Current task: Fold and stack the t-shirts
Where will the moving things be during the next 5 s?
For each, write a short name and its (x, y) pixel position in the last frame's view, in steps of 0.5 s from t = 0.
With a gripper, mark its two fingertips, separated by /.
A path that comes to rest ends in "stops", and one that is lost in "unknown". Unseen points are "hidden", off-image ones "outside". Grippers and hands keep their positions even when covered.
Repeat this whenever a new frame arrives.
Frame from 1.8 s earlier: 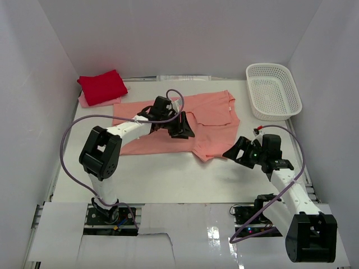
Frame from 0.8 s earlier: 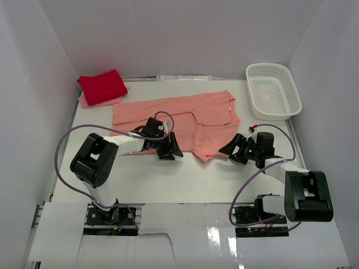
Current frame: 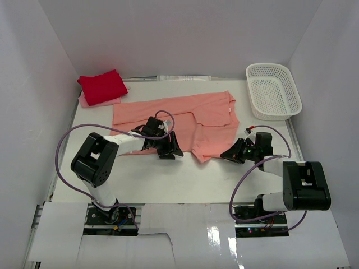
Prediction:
robot's left gripper: (175, 158)/(183, 155) (176, 157)/(184, 154) (176, 158)/(183, 155) (175, 157)/(183, 154) (150, 130)/(158, 125) (114, 145)/(128, 133) (108, 150)/(121, 137) (110, 151)/(123, 138) stops
robot's right gripper: (221, 155)/(221, 155) (215, 130)/(215, 131) (214, 110)/(224, 117) (225, 139)/(232, 141) (221, 144)/(227, 147) (218, 140)/(222, 143) (218, 136)/(222, 138) (217, 134)/(221, 136) (213, 141)/(213, 141) (219, 146)/(219, 146) (219, 162)/(229, 166)

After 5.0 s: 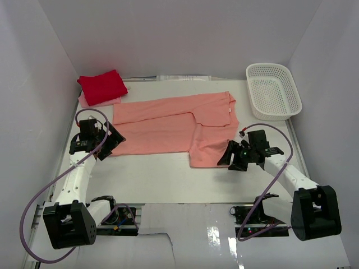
salmon pink t-shirt: (178, 127) (178, 127) (178, 127) (178, 127) (178, 127) (178, 127) (178, 127) (178, 127) (179, 129) (180, 132) (180, 135)
robot's left gripper: (112, 151)/(124, 139) (112, 152)/(125, 140) (110, 153)/(123, 140) (105, 155)/(117, 141) (104, 160)/(115, 146) (107, 164)/(112, 154) (106, 159)/(109, 151) (109, 152)/(110, 149) (112, 154)/(112, 154) (112, 159)/(112, 159) (106, 150)/(106, 150)
robot's right gripper: (218, 163)/(228, 168) (225, 164)/(234, 166) (222, 166)/(230, 167) (223, 163)/(224, 163) (224, 163)/(224, 163) (223, 161)/(223, 161) (222, 161)/(222, 161) (222, 161)/(222, 161) (225, 163)/(225, 163) (231, 178)/(231, 178) (228, 157)/(228, 157)

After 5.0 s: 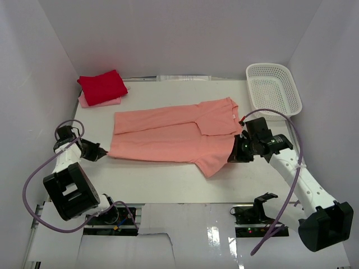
salmon pink t-shirt: (181, 135) (179, 131) (176, 124) (176, 122) stops
robot's left gripper: (107, 152)/(107, 152) (105, 145)/(105, 145) (101, 139)/(101, 139) (105, 126)/(105, 126) (107, 125)/(107, 125) (105, 119)/(105, 119) (107, 117)/(107, 117) (109, 116)/(109, 116) (109, 113)/(109, 113) (105, 120)/(111, 106) (109, 118)/(118, 104)
robot's right gripper: (229, 160)/(229, 160) (226, 135)/(226, 135) (225, 110)/(225, 110) (222, 107)/(222, 107) (226, 107)/(226, 107) (231, 106)/(231, 106) (230, 101)/(230, 101) (227, 105)/(227, 105) (224, 101)/(224, 101) (218, 99)/(228, 102) (225, 116)/(236, 118)

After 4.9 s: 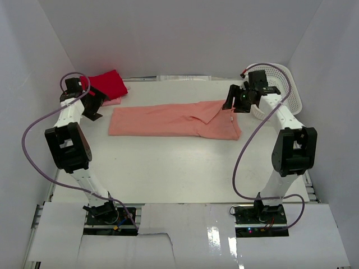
salmon pink t-shirt: (177, 120) (177, 120) (178, 124) (179, 128) (181, 133) (185, 142) stops
robot's left gripper: (103, 115)/(110, 100) (117, 124)/(126, 112) (122, 124)/(131, 113) (119, 126)/(129, 114) (115, 135)/(126, 124) (109, 140)/(121, 128) (134, 132)/(147, 123) (150, 135)/(161, 124) (150, 140)/(161, 129) (148, 136)/(160, 126) (148, 137)/(159, 127)
robot's right gripper: (223, 109)/(234, 111) (227, 129)/(238, 131) (228, 135)/(234, 137) (234, 139)/(234, 139) (237, 153)/(238, 153) (239, 168)/(252, 168) (229, 147)/(242, 147) (212, 148)/(222, 147) (206, 151)/(215, 150) (207, 149)/(215, 147) (208, 144)/(212, 143)

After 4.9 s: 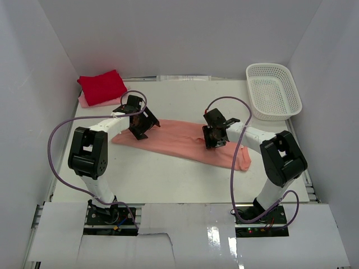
salmon pink t-shirt: (184, 142) (184, 141) (185, 141) (185, 141) (185, 141) (184, 140) (183, 135) (175, 133) (169, 136) (173, 140) (178, 142)
robot's left gripper: (148, 137)/(159, 126) (147, 137)/(159, 127) (146, 136)/(158, 126) (140, 101)/(153, 96) (144, 121)/(156, 118) (142, 123)/(154, 120) (140, 123)/(151, 120) (132, 137)/(145, 132) (138, 164)/(150, 156) (154, 180)/(165, 171) (174, 189)/(187, 181)
robot's right gripper: (208, 147)/(215, 146) (205, 133)/(208, 132) (200, 120)/(214, 117) (219, 143)/(220, 143) (222, 158)/(223, 158) (221, 160)/(222, 160) (222, 151)/(223, 151) (213, 130)/(214, 130) (203, 109)/(205, 109) (199, 102)/(201, 103) (191, 99)/(194, 100)

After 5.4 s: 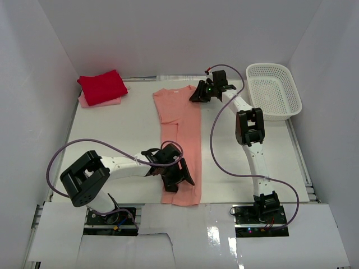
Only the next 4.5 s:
salmon pink t-shirt: (180, 143) (180, 143) (180, 143) (180, 143) (180, 143) (180, 143) (179, 141) (179, 135) (181, 131) (182, 130)
robot's left gripper: (180, 191)/(193, 184) (161, 138)/(175, 131) (150, 119)/(163, 114) (155, 123)/(168, 119) (159, 125)/(171, 121) (163, 114)/(175, 110) (165, 121)/(177, 117) (165, 111)/(176, 106) (163, 105)/(174, 100) (162, 106)/(173, 100)
robot's right gripper: (190, 99)/(193, 100) (195, 90)/(201, 92) (198, 127)/(205, 128) (196, 142)/(203, 142) (192, 146)/(199, 147) (188, 145)/(195, 146) (187, 143)/(193, 144) (186, 136)/(193, 137) (193, 129)/(200, 130) (194, 130)/(202, 130)

